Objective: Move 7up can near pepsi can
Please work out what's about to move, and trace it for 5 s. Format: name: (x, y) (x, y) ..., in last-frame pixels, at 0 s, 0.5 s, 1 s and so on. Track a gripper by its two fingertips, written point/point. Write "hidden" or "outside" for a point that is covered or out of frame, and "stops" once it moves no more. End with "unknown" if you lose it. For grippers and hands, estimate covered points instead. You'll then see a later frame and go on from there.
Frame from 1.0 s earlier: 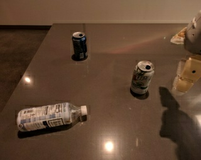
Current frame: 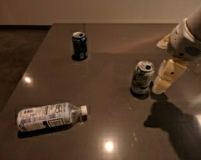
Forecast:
white and green 7up can: (142, 78) (142, 78) (142, 78) (142, 77) (141, 75) (140, 73) (134, 65) (125, 53) (115, 46) (104, 48) (96, 50)
robot gripper with yellow fingers: (155, 91)/(158, 45) (150, 93)/(152, 48) (144, 94)/(147, 51) (140, 92)/(142, 54) (139, 85)/(139, 57) (138, 77)/(137, 59) (131, 66)/(130, 53) (122, 54)/(121, 43) (111, 46)/(111, 36) (100, 48)/(101, 38) (92, 50)/(93, 40)

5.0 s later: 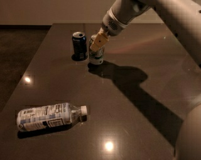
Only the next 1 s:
white and green 7up can: (96, 50) (93, 51) (93, 52)
robot gripper with yellow fingers: (92, 50)/(93, 40) (88, 51)/(90, 41) (88, 53)/(90, 43)

